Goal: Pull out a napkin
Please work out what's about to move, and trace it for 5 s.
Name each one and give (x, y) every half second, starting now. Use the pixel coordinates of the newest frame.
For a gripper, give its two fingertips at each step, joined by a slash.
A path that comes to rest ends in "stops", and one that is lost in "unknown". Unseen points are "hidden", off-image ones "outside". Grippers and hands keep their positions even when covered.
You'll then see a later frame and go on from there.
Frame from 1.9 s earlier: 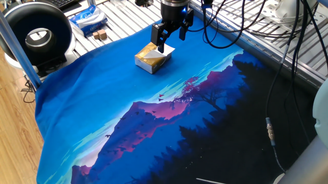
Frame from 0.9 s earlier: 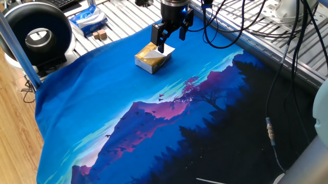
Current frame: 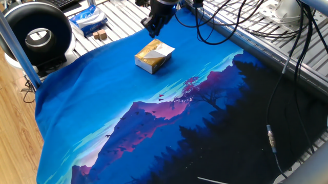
gripper: (153, 36)/(153, 35) (152, 36)/(152, 36) (153, 37)/(153, 37) (154, 39)/(154, 39) (160, 54)/(160, 54) (166, 63)/(166, 63) (163, 63)/(163, 63) (154, 58)/(154, 58) (155, 60)/(155, 59) (160, 60)/(160, 60) (160, 67)/(161, 64)

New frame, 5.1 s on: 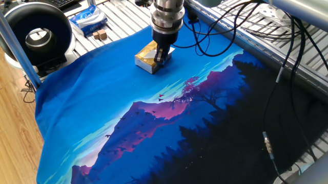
gripper: (161, 68)/(162, 65) (158, 61)/(160, 57) (156, 50)/(157, 42) (155, 49)/(155, 38) (163, 54)/(161, 44) (164, 57)/(161, 47) (162, 58)/(160, 49) (163, 57)/(160, 50) (162, 53)/(162, 53) stops

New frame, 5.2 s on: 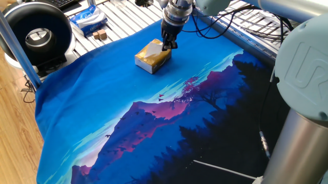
white napkin: (156, 50) (156, 48) (156, 46) (156, 46) (157, 46) (160, 45) (163, 44) (165, 45) (167, 46) (168, 46) (172, 48)
yellow tissue pack: (153, 56) (153, 56) (153, 56) (153, 56) (154, 57) (155, 57) (156, 58) (158, 59) stops
gripper: (164, 50)/(164, 50) (166, 48)/(166, 48) (165, 45)/(165, 45) (165, 44)/(165, 44) (166, 44)/(166, 43) (166, 42)/(166, 42) (169, 41)/(169, 41) (171, 40)/(171, 40) (172, 38)/(172, 38) (174, 37)/(174, 37) (177, 37)/(177, 37)

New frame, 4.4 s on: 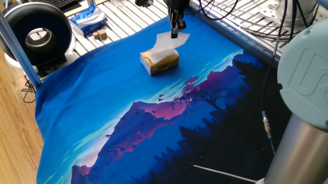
white napkin: (168, 46) (172, 48) (176, 49) (181, 50) (186, 50) (186, 45) (186, 44) (182, 43) (170, 41) (147, 40) (134, 32)
gripper: (174, 37)/(173, 37) (176, 37)/(176, 37) (181, 37)/(181, 37) (189, 39)/(189, 39) (194, 38)/(194, 38) (194, 34)/(194, 34) (194, 33)/(194, 33) (191, 33)/(191, 32) (180, 33)/(180, 33) (155, 34)/(155, 34) (144, 27)/(144, 27)

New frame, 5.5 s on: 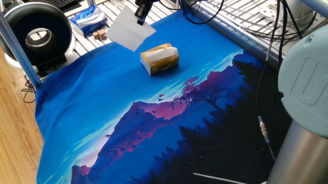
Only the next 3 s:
white napkin: (130, 29) (129, 31) (130, 37) (128, 56) (128, 59) stops
gripper: (139, 25)/(140, 23) (136, 28)/(143, 15) (134, 26)/(141, 9) (132, 25)/(139, 8) (133, 27)/(140, 13) (139, 27)/(139, 27) (142, 30)/(142, 29)

